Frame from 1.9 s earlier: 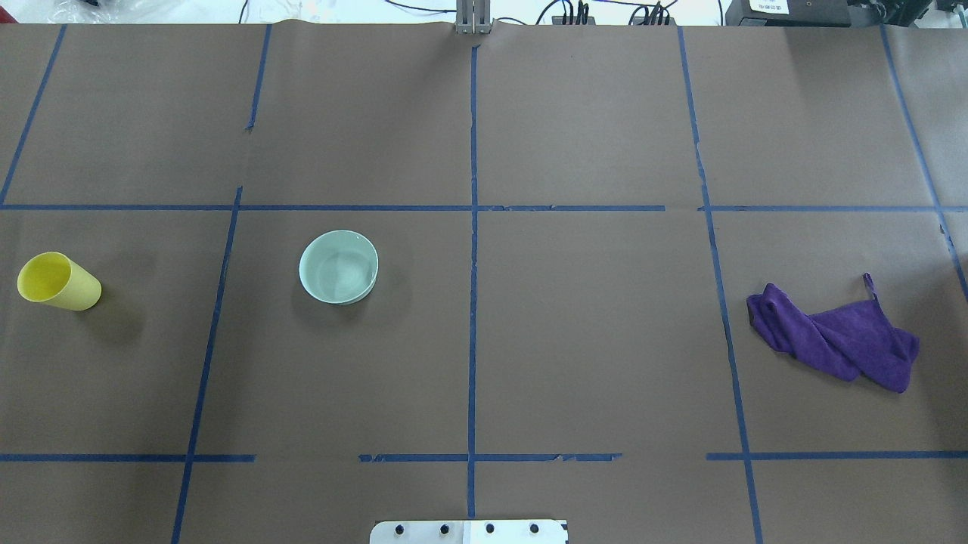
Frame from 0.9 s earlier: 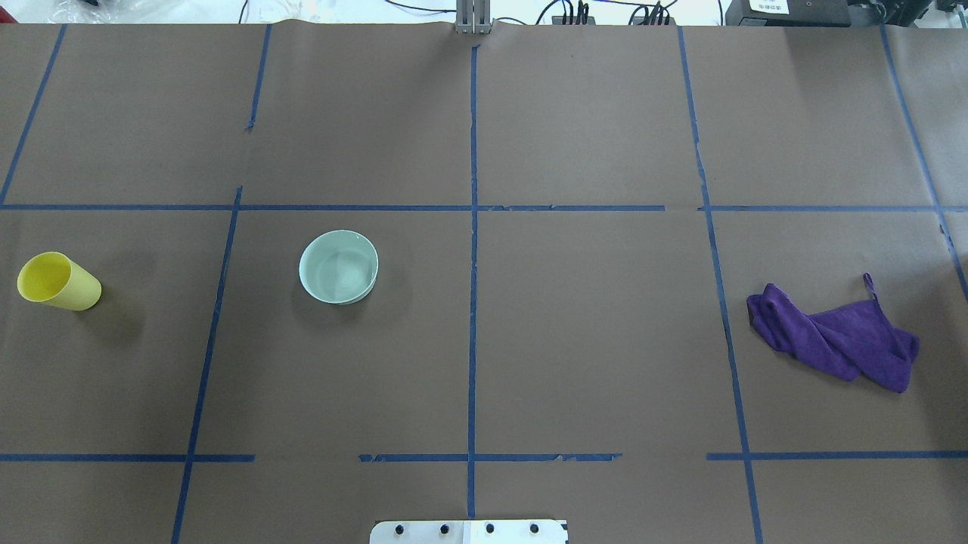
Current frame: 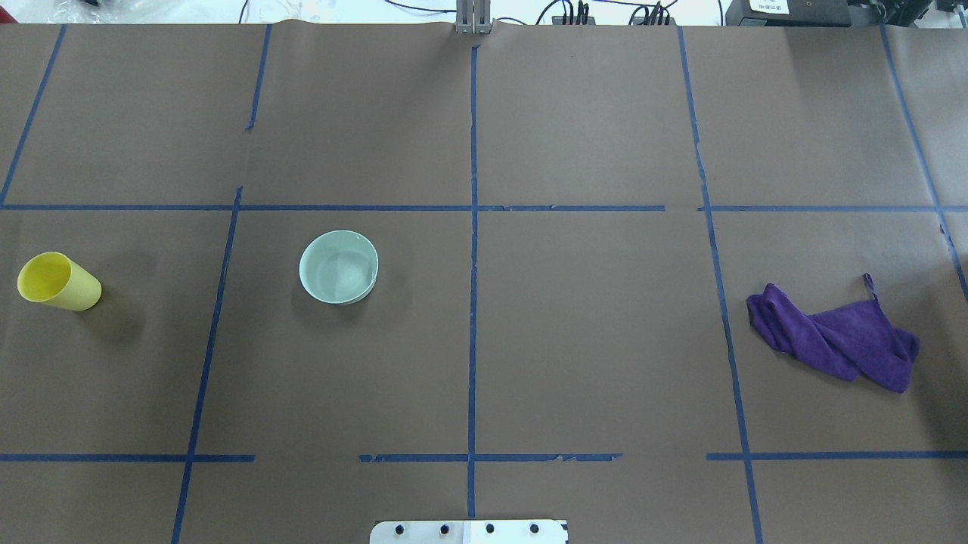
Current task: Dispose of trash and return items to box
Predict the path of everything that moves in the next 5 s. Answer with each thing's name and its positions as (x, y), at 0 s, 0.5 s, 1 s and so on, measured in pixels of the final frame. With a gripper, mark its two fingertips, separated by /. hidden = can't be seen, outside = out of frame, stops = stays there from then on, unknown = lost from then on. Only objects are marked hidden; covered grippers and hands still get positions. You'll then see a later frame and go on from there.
yellow cup: (59, 281) (59, 281) (59, 281) (59, 281) (59, 281) (57, 290) (11, 275) hidden hidden hidden hidden
robot's left gripper: outside outside/(5, 203) (0, 218)/(49, 239) (13, 259)/(52, 273) (32, 277)/(39, 280) (40, 285)/(41, 285) outside outside outside outside outside

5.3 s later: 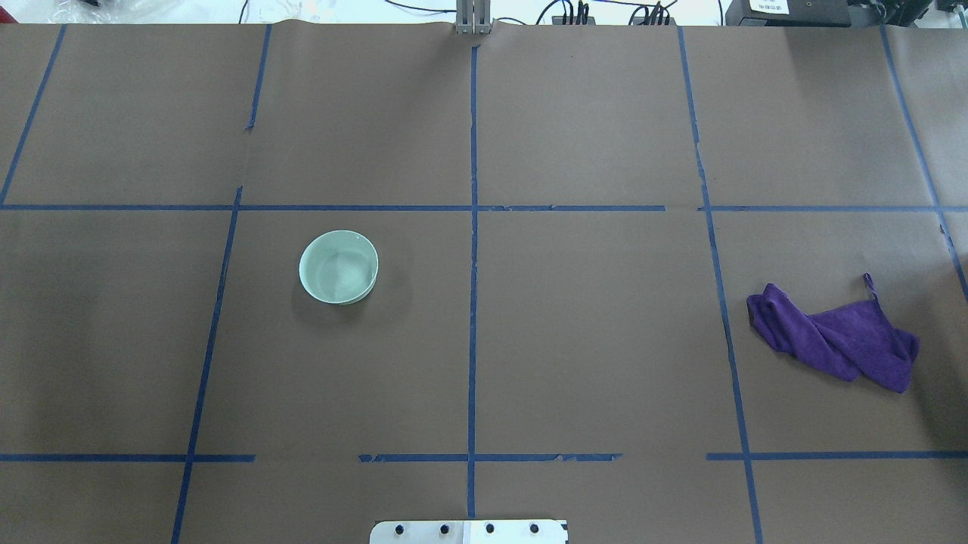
purple cloth: (835, 337) (835, 337) (835, 337) (835, 337) (833, 338) (835, 334) (871, 305) (907, 275) (918, 266) hidden hidden
robot's right gripper: outside (942, 216)/outside (830, 264)/(875, 241) (806, 332)/(846, 304) (805, 354)/(839, 327) (804, 356)/(824, 339) (821, 335)/(823, 333) (920, 284)/(922, 282) outside outside outside

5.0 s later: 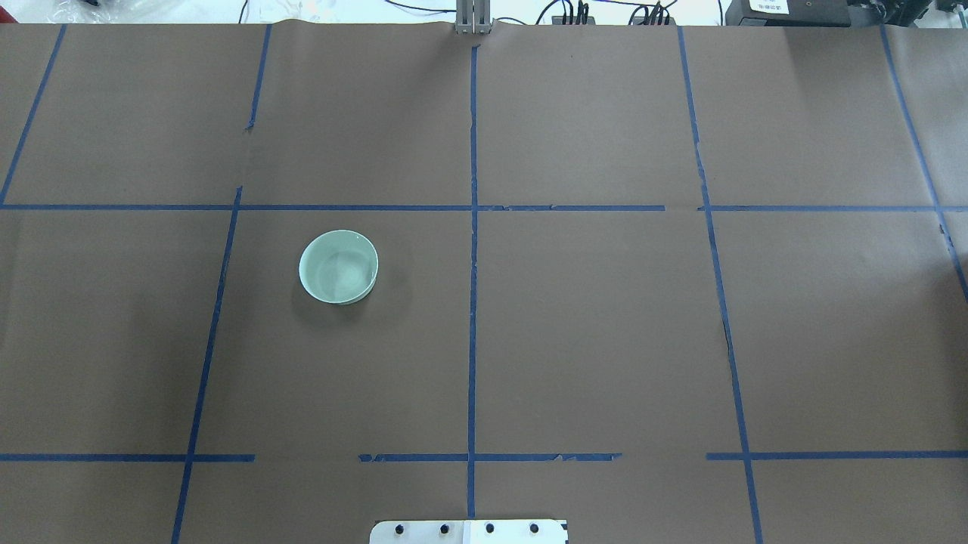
pale green bowl: (339, 267) (339, 267) (339, 267) (339, 267) (339, 268) (340, 270) (221, 245) (38, 208) hidden hidden hidden
robot's left gripper: outside (1, 164)/(44, 179) (169, 217)/(210, 217) (265, 273)/(301, 267) (289, 283)/(315, 277) (307, 278)/(308, 278) (226, 238)/(228, 238) (4, 193)/(6, 194) outside outside outside

